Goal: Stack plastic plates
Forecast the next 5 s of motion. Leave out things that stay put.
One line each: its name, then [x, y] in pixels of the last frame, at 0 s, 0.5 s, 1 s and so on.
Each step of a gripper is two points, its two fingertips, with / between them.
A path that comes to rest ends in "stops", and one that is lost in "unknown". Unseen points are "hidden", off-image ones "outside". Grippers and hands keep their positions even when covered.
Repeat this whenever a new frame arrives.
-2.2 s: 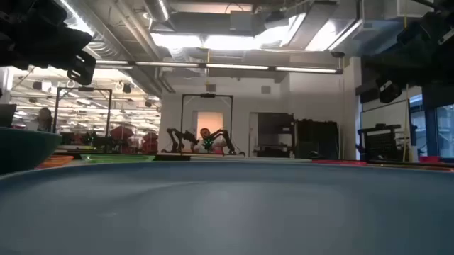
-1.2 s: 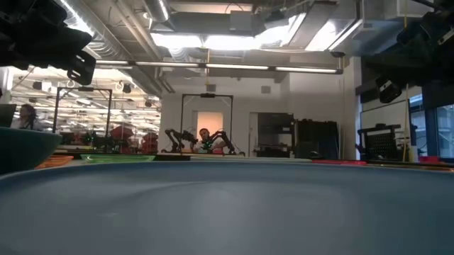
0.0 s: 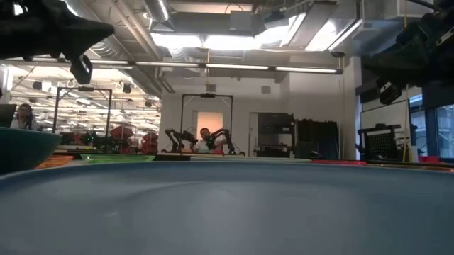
blue plate: [238, 209] [238, 209] [238, 209] [238, 209] [238, 209] [238, 209] [238, 209] [238, 209] [238, 209] [238, 209] [253, 208]
deep teal plate: [21, 149] [21, 149] [21, 149] [21, 149] [21, 149] [21, 149] [21, 149] [25, 149] [31, 149] [37, 148] [40, 146]
robot's left gripper: [113, 27]/[113, 27] [116, 30]/[116, 30] [125, 32]/[125, 32] [131, 33]/[131, 33] [127, 14]/[127, 14] [128, 18]/[128, 18] [129, 20]/[129, 20] [130, 22]/[130, 22] stops
robot's right gripper: [367, 66]/[366, 67] [362, 48]/[361, 49] [365, 45]/[364, 45] [332, 54]/[331, 54] [251, 54]/[250, 54] [151, 52]/[152, 52] [64, 95]/[81, 108] [53, 115]/[76, 131] [61, 125]/[84, 137] [86, 123]/[104, 128] [89, 132]/[107, 136]

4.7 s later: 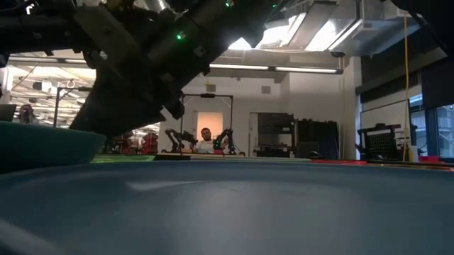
blue plate: [238, 209] [262, 208] [287, 207] [340, 200] stops
deep teal plate: [39, 148] [41, 145] [43, 142] [82, 113] [89, 142] [169, 120] [249, 98] [330, 76] [335, 106] [341, 135] [344, 152]
robot's right gripper: [80, 121]/[98, 127] [88, 138]/[106, 143] [78, 154]/[84, 155] [81, 138]/[81, 138] [104, 69]/[104, 69] [155, 21]/[155, 21] [204, 18]/[204, 18] [283, 41]/[283, 41] [317, 94]/[317, 94] [311, 130]/[307, 133] [417, 89]/[388, 103]

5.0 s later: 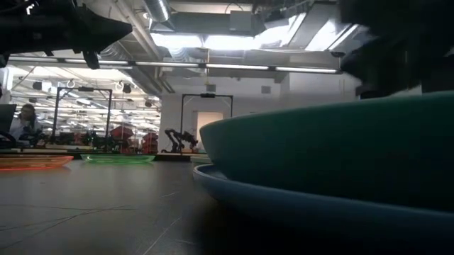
opaque pink plate: hidden hidden hidden hidden hidden hidden [390, 37] [376, 73] hidden hidden hidden
robot's right gripper: [417, 89]/[388, 103] outside outside outside outside outside [374, 66]/[373, 67] [349, 131]/[348, 132] [353, 125]/[338, 132] [295, 114]/[297, 114] [284, 151]/[288, 151]

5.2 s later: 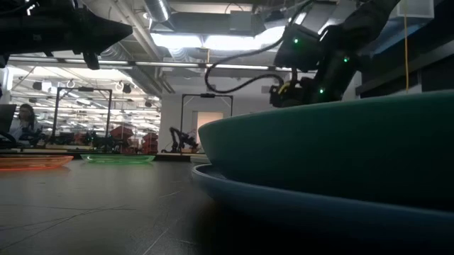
blue plate: [340, 200] [340, 200] [349, 211] [349, 211] [349, 211] [349, 211] [349, 211] [349, 211] [349, 211] [347, 209] [334, 196]
deep teal plate: [343, 152] [343, 152] [358, 149] [358, 149] [358, 149] [358, 149] [358, 149] [358, 149] [358, 149] [354, 150] [333, 154]
pale grey-green plate: [251, 161] [247, 161] [261, 163] [277, 132] [336, 49] [390, 38] [397, 79] hidden hidden hidden hidden
robot's right gripper: [283, 164]/[287, 164] [280, 167]/[283, 167] [280, 165]/[280, 164] [277, 117]/[277, 117] [300, 65]/[300, 65] [355, 78]/[355, 78] [365, 123]/[358, 125] [443, 52]/[396, 69] outside [395, 168]/[394, 169] [287, 162]/[287, 162]

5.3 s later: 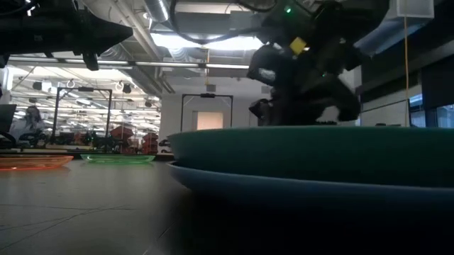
blue plate: [326, 188] [317, 182] [314, 180] stops
deep teal plate: [321, 157] [304, 156] [299, 155] [300, 155] [300, 155] [298, 155] stops
translucent orange plate: hidden [419, 169] [419, 169] [419, 169] [419, 169] hidden hidden [351, 131] [312, 106] [305, 120] hidden
robot's right gripper: [256, 157]/[256, 157] [245, 150]/[245, 150] [277, 157]/[277, 157] [356, 101]/[356, 101] [437, 164]/[430, 163] [441, 190]/[423, 185] [410, 179]/[409, 179] [366, 120]/[365, 120] [340, 60]/[339, 60] [350, 121]/[345, 122] [360, 80]/[334, 84]

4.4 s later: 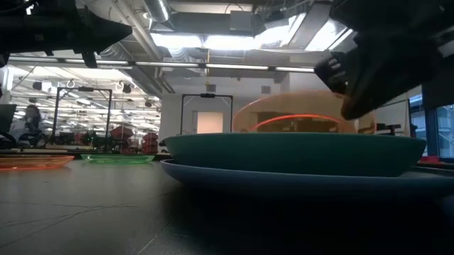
robot's left gripper: [131, 27]/[131, 27] [132, 28]/[132, 28] [169, 30]/[169, 30] [190, 43]/[190, 43] [190, 47]/[190, 47] [190, 47]/[190, 47] [190, 47]/[190, 47] [190, 47]/[190, 47] [190, 47]/[190, 47] [190, 47]/[190, 47] [185, 73]/[187, 71]
robot's right gripper: [348, 117]/[347, 117] [366, 87]/[338, 93] [345, 101]/[333, 97] [341, 147]/[338, 141] [326, 160]/[326, 156] [326, 167]/[325, 164] [322, 159]/[322, 159] [306, 107]/[306, 107] [360, 59]/[360, 59] [355, 99]/[346, 101] [364, 59]/[328, 70]

